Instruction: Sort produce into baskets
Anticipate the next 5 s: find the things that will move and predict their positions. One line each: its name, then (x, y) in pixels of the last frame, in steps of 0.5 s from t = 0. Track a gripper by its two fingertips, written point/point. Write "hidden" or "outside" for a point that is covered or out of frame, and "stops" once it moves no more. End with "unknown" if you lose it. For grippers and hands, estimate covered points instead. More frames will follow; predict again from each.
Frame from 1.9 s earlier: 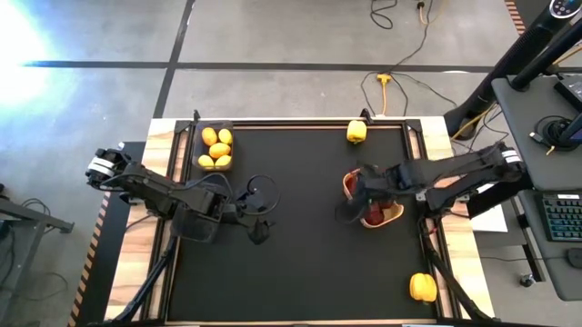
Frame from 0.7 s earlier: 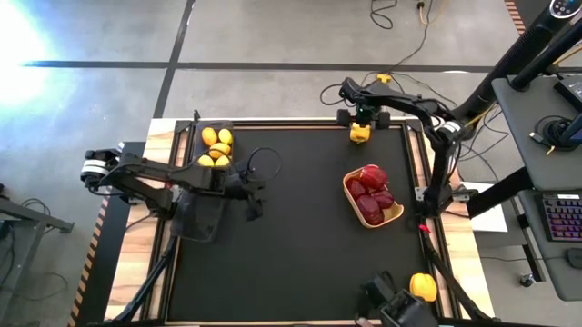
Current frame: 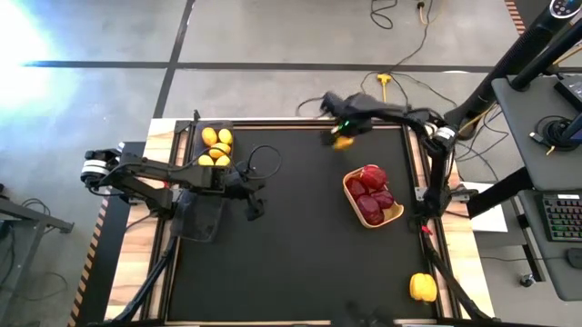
yellow bell pepper: (343, 140) (306, 211) (290, 222) (291, 221) (293, 220) (265, 222) (230, 224) (195, 226) stops
left gripper: (266, 201)/(265, 184) (263, 216)/(262, 200) (258, 227)/(259, 205) (274, 225)/(275, 205) (292, 229)/(293, 209) (268, 232)/(272, 213) (234, 235)/(240, 217) (200, 238)/(209, 221) stops
right gripper: (334, 136)/(351, 142) (303, 219)/(301, 201) (287, 231)/(285, 212) (295, 237)/(292, 215) (336, 260)/(327, 236) (364, 274)/(356, 251) (389, 285)/(383, 265) (414, 297)/(411, 280) (416, 297)/(411, 280) stops

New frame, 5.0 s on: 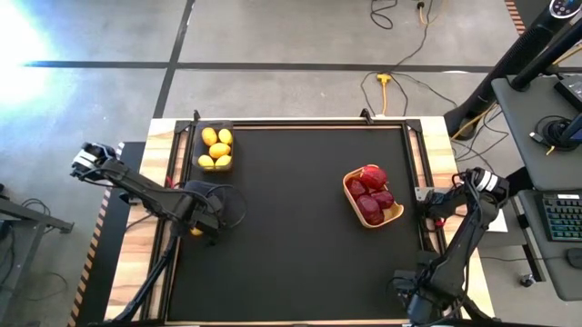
yellow bell pepper: hidden hidden hidden (325, 237) (310, 226) (303, 226) (296, 225) (280, 218) (262, 210) (226, 197) (210, 194)
left gripper: (198, 239)/(209, 217) (202, 236)/(215, 209) (211, 230)/(224, 200) (222, 234)/(235, 201) (252, 241)/(255, 214) (279, 242)/(276, 219) (295, 237)/(295, 214) (284, 229)/(285, 208) (267, 220)/(268, 201) (230, 207)/(232, 188) (213, 204)/(217, 185)
right gripper: (418, 298)/(411, 280) (409, 300)/(400, 282) (368, 281)/(359, 264) (325, 246)/(318, 228) (309, 235)/(305, 216) (303, 235)/(299, 216) (297, 235)/(294, 215) (297, 237)/(293, 214) (298, 239)/(294, 213) (296, 237)/(293, 210) (295, 235)/(291, 208)

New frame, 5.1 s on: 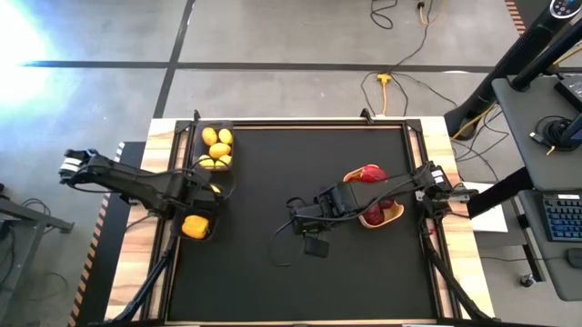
yellow bell pepper: (209, 194) (206, 204) stops
left gripper: (212, 204)/(216, 185) (209, 214)/(215, 196) (209, 215)/(214, 195) (209, 218)/(216, 193) (222, 211)/(226, 184) (246, 191)/(245, 164) (265, 173)/(261, 144) (246, 189)/(246, 161) (242, 194)/(240, 168) (226, 210)/(230, 185) (226, 216)/(232, 191)
right gripper: (295, 235)/(291, 208) (303, 226)/(298, 200) (310, 220)/(304, 194) (319, 228)/(314, 202) (330, 228)/(324, 203) (328, 211)/(325, 190) (310, 201)/(314, 190) (362, 183)/(366, 170) (394, 189)/(393, 175) (377, 186)/(377, 174) (373, 188)/(373, 176)

